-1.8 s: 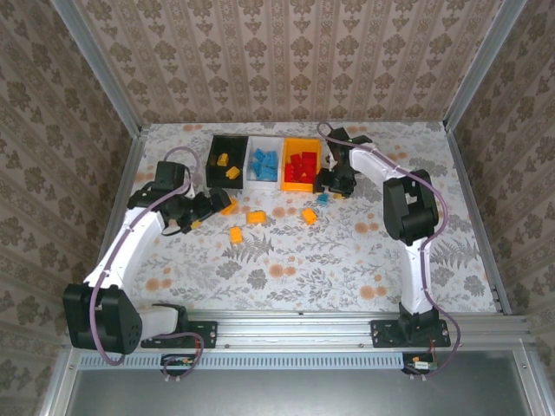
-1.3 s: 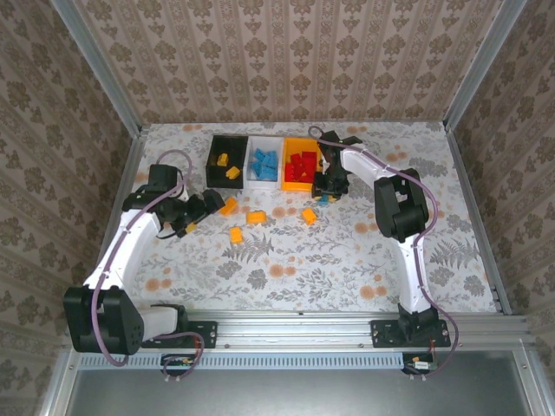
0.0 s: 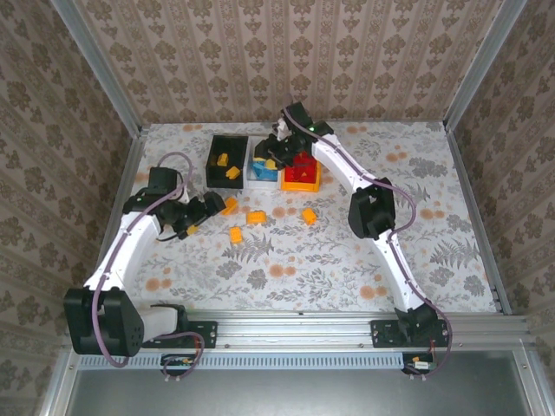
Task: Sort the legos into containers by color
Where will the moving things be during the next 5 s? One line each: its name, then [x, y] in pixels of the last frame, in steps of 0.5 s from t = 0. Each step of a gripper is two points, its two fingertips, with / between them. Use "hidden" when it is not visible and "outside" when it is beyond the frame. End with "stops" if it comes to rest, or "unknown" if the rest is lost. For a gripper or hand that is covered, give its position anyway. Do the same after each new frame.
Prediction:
yellow lego brick: [309, 216] [309, 216] [309, 216] [309, 216] [301, 211] [275, 192] [244, 164] [238, 157] stops
robot's left gripper: [199, 226]/[222, 209] [199, 233]/[223, 217] [208, 234]/[235, 222] [210, 234]/[237, 223] [205, 233]/[232, 221] [195, 239]/[222, 225] [194, 241]/[221, 228] [195, 244]/[222, 231] [216, 239]/[241, 233] [228, 236]/[246, 234] [233, 236]/[241, 235]
robot's right gripper: [255, 158]/[263, 164] [258, 157]/[269, 165] [298, 181]/[315, 182] [301, 217]/[318, 212] [307, 220]/[315, 217] [268, 194]/[276, 195] [235, 158]/[241, 163] [231, 142]/[240, 154] [255, 150]/[268, 160] [277, 181]/[290, 189] [288, 180]/[300, 188]

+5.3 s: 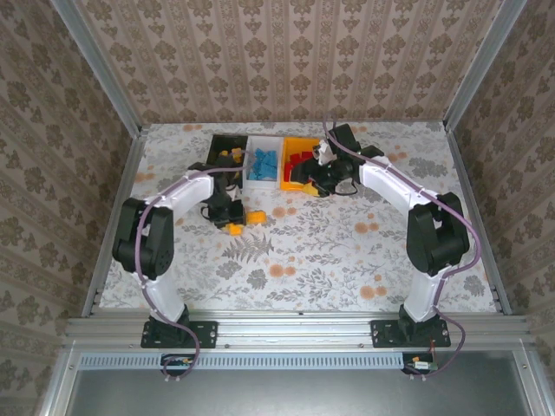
yellow lego brick: [234, 228] [227, 183] [228, 177] [229, 172] [230, 166] [231, 160] stops
yellow lego brick: hidden [228, 205] [228, 205] [228, 205] [228, 205] [228, 205] [228, 206] [226, 204] [223, 193] [220, 181] [219, 174]
robot's left gripper: [232, 228]/[240, 226] [224, 183]/[232, 180] [221, 164]/[229, 160] [222, 157]/[230, 154] [217, 160]/[233, 154] [214, 177]/[234, 176] [216, 199]/[236, 202] [220, 204]/[236, 206] [223, 206]/[231, 208] [216, 199]/[224, 197] [220, 159]/[227, 156]
robot's right gripper: [290, 182]/[303, 190] [301, 199]/[316, 205] [311, 210]/[327, 215] [317, 219]/[333, 224] [324, 225]/[341, 230] [314, 220]/[331, 226] [304, 217]/[322, 223] [306, 219]/[323, 224] [303, 219]/[321, 224] [298, 214]/[316, 219] [302, 216]/[320, 221]

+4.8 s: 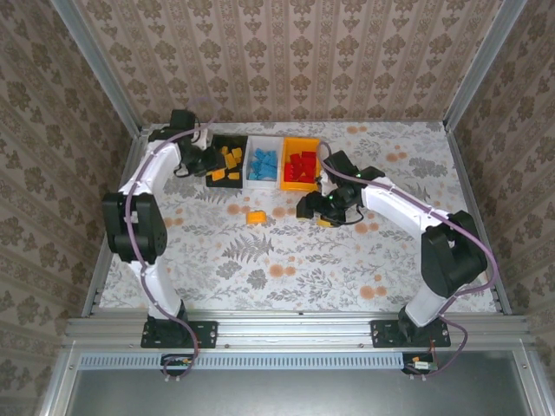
yellow lego brick: [256, 217] [256, 217] [256, 217] hidden hidden [253, 218] [253, 218] [260, 204] [241, 172] [222, 155] [217, 162]
robot's left gripper: [216, 171]/[223, 168] [216, 159]/[233, 153] [226, 181]/[245, 187] [256, 204]/[265, 224] [258, 208]/[264, 227] [258, 214]/[260, 219] [257, 214]/[260, 219] [264, 200]/[268, 204] [229, 150]/[234, 150] [216, 148]/[239, 146] [183, 159]/[210, 158]
robot's right gripper: [299, 217]/[317, 223] [307, 219]/[327, 224] [307, 215]/[327, 220] [318, 208]/[338, 214] [324, 212]/[344, 219] [325, 211]/[345, 218] [325, 211]/[344, 219] [323, 212]/[343, 220] [322, 214]/[341, 222] [338, 195]/[364, 204] [375, 202]/[402, 205]

